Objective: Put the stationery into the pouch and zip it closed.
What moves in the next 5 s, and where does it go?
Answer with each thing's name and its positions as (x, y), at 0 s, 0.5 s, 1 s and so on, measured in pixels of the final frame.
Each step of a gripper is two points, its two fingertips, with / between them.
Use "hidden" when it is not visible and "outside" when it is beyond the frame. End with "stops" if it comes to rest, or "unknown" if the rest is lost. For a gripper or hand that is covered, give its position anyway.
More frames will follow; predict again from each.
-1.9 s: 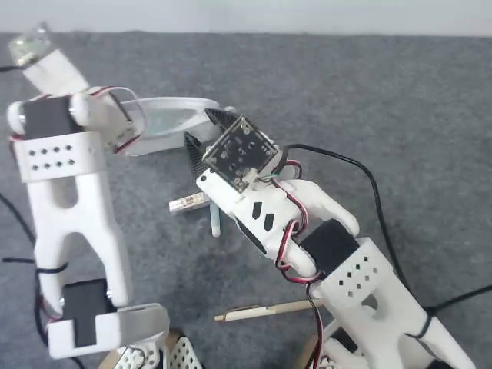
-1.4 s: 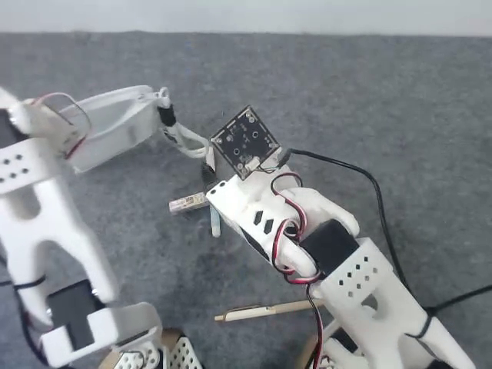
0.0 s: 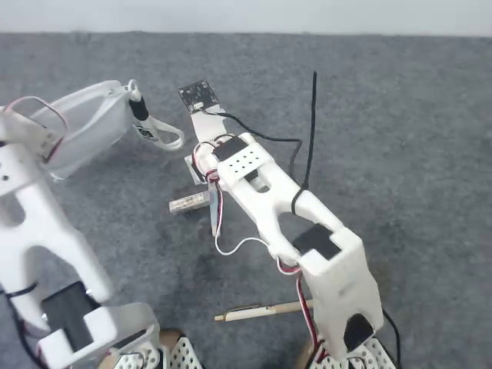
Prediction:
white mesh zipper pouch: (83, 129) (83, 129) (83, 129) (94, 127) (123, 123) (149, 122) (163, 123) (177, 125) stops
blue and peach pen: (213, 191) (213, 191) (225, 195) (237, 196) (248, 196) (252, 192) (247, 175) (241, 159) (216, 119) (190, 79) (196, 78)
left gripper: (39, 151)/(42, 148) (39, 151)/(42, 148) (39, 151)/(42, 148) (49, 147)/(52, 144) (76, 138)/(79, 135) (100, 134)/(103, 131) (112, 133)/(116, 130) (125, 133)/(128, 130) stops
right gripper: (204, 181)/(230, 168) (207, 183)/(229, 172) (217, 180)/(231, 174) (227, 174)/(235, 171) (236, 167)/(245, 164) (238, 158)/(249, 154) (232, 140)/(246, 135) (225, 123)/(242, 116) (202, 87)/(219, 81) (178, 50)/(197, 46) (184, 53)/(200, 46)

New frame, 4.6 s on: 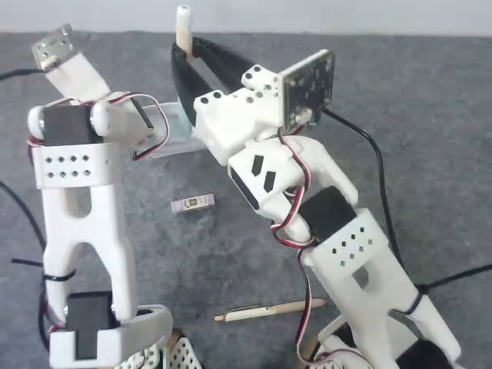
white mesh zipper pouch: (178, 128) (178, 128) (181, 128) (181, 128) (163, 127) (145, 126) (141, 125) (130, 125) (126, 124) stops
blue and peach pen: (185, 72) (199, 80) hidden hidden hidden hidden hidden hidden hidden hidden hidden
left gripper: (126, 135)/(130, 132) (126, 135)/(130, 132) (126, 135)/(130, 132) (126, 135)/(130, 132) (110, 137)/(114, 134) (95, 140)/(98, 136) (91, 139)/(95, 136) (80, 140)/(84, 137) (76, 140)/(79, 137) stops
right gripper: (174, 43)/(192, 38) (186, 55)/(202, 48) (172, 119)/(182, 105) (178, 118)/(196, 91) (197, 158)/(219, 131) (217, 197)/(243, 170) (227, 270)/(244, 244) (244, 313)/(253, 288) (251, 321)/(258, 297) (252, 319)/(258, 301) (254, 316)/(256, 307)

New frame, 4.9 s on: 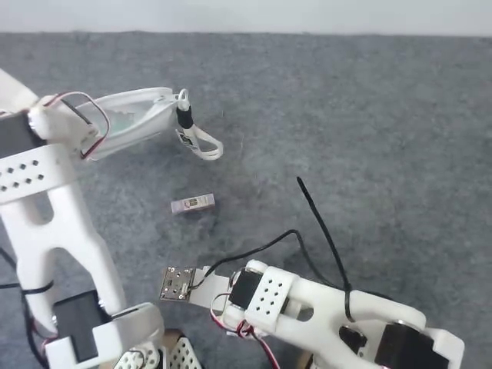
white mesh zipper pouch: (125, 124) (125, 124) (125, 124) (125, 124) (138, 123) (141, 123) (142, 125) (143, 127) stops
cream and gold pen: hidden hidden (269, 299) (264, 281) (251, 242) (239, 221) (227, 181) (215, 141) (176, 103) (159, 106) hidden
left gripper: (75, 140)/(79, 137) (75, 140)/(79, 137) (75, 140)/(79, 137) (75, 140)/(79, 137) (89, 138)/(93, 135) (92, 138)/(96, 135) stops
right gripper: (254, 316)/(256, 307) (253, 314)/(255, 307) (251, 303)/(253, 294) (244, 278)/(248, 269) (234, 236)/(248, 228) (227, 212)/(243, 206) (215, 173)/(238, 167) (203, 133)/(234, 128) (164, 97)/(187, 90) (149, 104)/(166, 96) (155, 109)/(181, 91)

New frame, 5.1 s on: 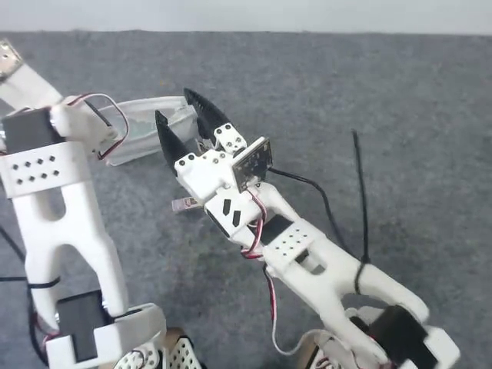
white mesh zipper pouch: (145, 130) (123, 130) (95, 133) (87, 133) (87, 133) (87, 133) (92, 132) (101, 130) (110, 129) (140, 129) (176, 130)
small purple eraser: (194, 201) (194, 201) (194, 201) hidden hidden hidden hidden hidden hidden hidden (208, 138)
left gripper: (95, 141)/(98, 138) (75, 145)/(78, 141) (51, 152)/(54, 148) (44, 154)/(47, 150) (45, 154)/(48, 150) (45, 154)/(48, 150) (49, 152)/(52, 148) (56, 149)/(60, 145) (64, 146)/(67, 142) (91, 142)/(95, 138) (124, 137)/(128, 134)
right gripper: (156, 110)/(184, 88) (166, 165)/(193, 142) (175, 202)/(198, 177) (181, 212)/(199, 187) (185, 213)/(198, 191) (188, 210)/(195, 194) (191, 200)/(197, 189) (193, 187)/(201, 177) (195, 175)/(206, 165) (194, 157)/(209, 147) (192, 139)/(212, 126)

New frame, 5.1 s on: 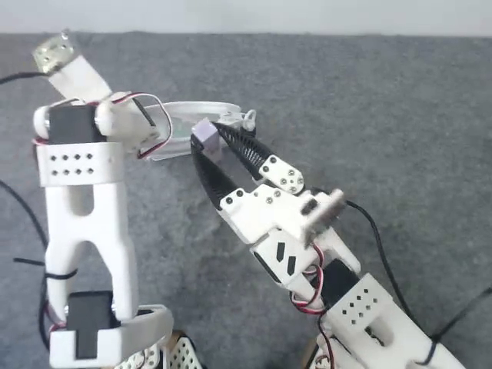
white mesh zipper pouch: (183, 130) (185, 133) (185, 131) (170, 134) (154, 137) (146, 137) (141, 134) stops
small purple eraser: (208, 138) (185, 118) (190, 123) hidden hidden hidden hidden hidden hidden hidden hidden
left gripper: (131, 136)/(135, 133) (134, 138)/(138, 135) (135, 138)/(138, 135) (119, 139)/(123, 136) (104, 140)/(108, 137) (96, 141)/(100, 138) (91, 142)/(95, 139) stops
right gripper: (192, 135)/(213, 122) (170, 115)/(190, 102) (173, 115)/(191, 98) (172, 133)/(190, 113) (172, 151)/(189, 129) (175, 161)/(193, 138) (186, 159)/(204, 137) (193, 142)/(210, 128) (196, 125)/(213, 113) stops

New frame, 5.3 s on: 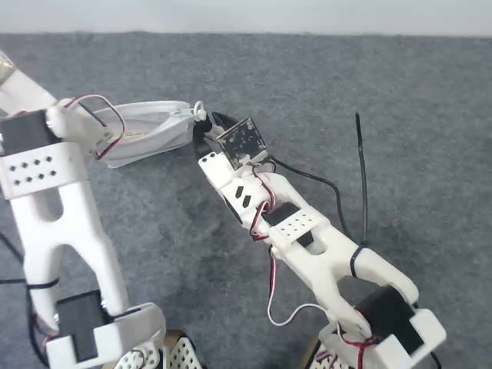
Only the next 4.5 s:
white mesh zipper pouch: (141, 134) (141, 134) (141, 133) (140, 137) (143, 139) (187, 137) (218, 137) (243, 138) (264, 139) (268, 135)
blue and peach pen: (129, 140) (129, 140) (129, 140) (127, 139) hidden hidden hidden hidden (259, 140) (267, 136)
left gripper: (91, 142)/(95, 139) (91, 142)/(95, 139) (91, 142)/(95, 139) (90, 138)/(94, 135) (111, 126)/(116, 123) (185, 132)/(190, 132) (188, 137)/(208, 143) (172, 140)/(208, 152) (165, 150)/(209, 164) (211, 172)/(243, 183)
right gripper: (195, 125)/(212, 112) (195, 125)/(211, 112) (194, 126)/(208, 115) (187, 154)/(198, 147) (175, 200)/(185, 190) (176, 211)/(184, 200) (196, 194)/(204, 183) (219, 173)/(229, 162) (239, 157)/(249, 146) (260, 148)/(270, 136)

